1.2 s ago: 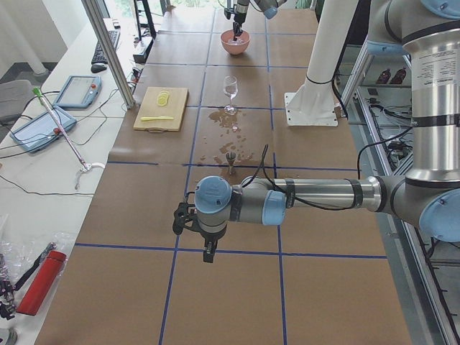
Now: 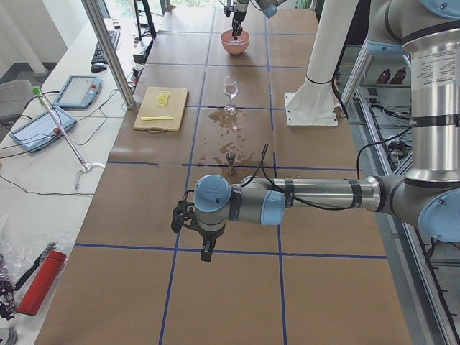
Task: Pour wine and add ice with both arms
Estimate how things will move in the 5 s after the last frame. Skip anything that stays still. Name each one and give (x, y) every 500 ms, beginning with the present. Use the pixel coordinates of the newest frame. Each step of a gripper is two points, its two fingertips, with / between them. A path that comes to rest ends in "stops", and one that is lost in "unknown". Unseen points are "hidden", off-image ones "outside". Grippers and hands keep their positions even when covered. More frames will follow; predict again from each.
clear ice cube: (239, 41) (239, 41) (239, 41) (239, 41) (239, 41) (238, 39) (237, 35) (235, 33) (231, 41) (227, 50) (230, 61)
robot's right gripper: (236, 42)/(234, 39) (239, 42)/(236, 38) (241, 42)/(237, 39) (241, 43)/(238, 40) (242, 43)/(238, 40) (241, 43)/(239, 42) (241, 40)/(240, 39) (236, 35)/(234, 33) (222, 34)/(221, 32) (223, 47)/(222, 46) (234, 63)/(233, 61)

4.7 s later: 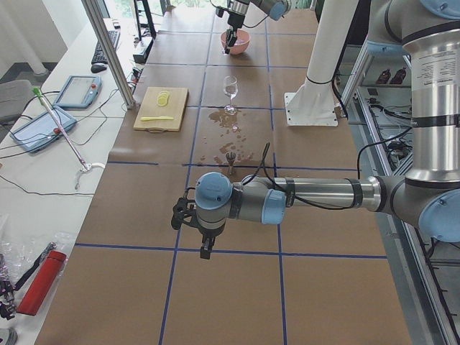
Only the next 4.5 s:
clear ice cube: (225, 52) (232, 66) (233, 71) (233, 75) (233, 79) (232, 87) (231, 93) stops
robot's right gripper: (227, 55)/(226, 53) (235, 67)/(234, 66) (234, 74)/(233, 73) (233, 78)/(232, 76) (234, 79)/(233, 74) (234, 77)/(231, 67) (218, 56)/(215, 47) (211, 29)/(205, 21) (221, 17)/(215, 10) (230, 16)/(227, 10)

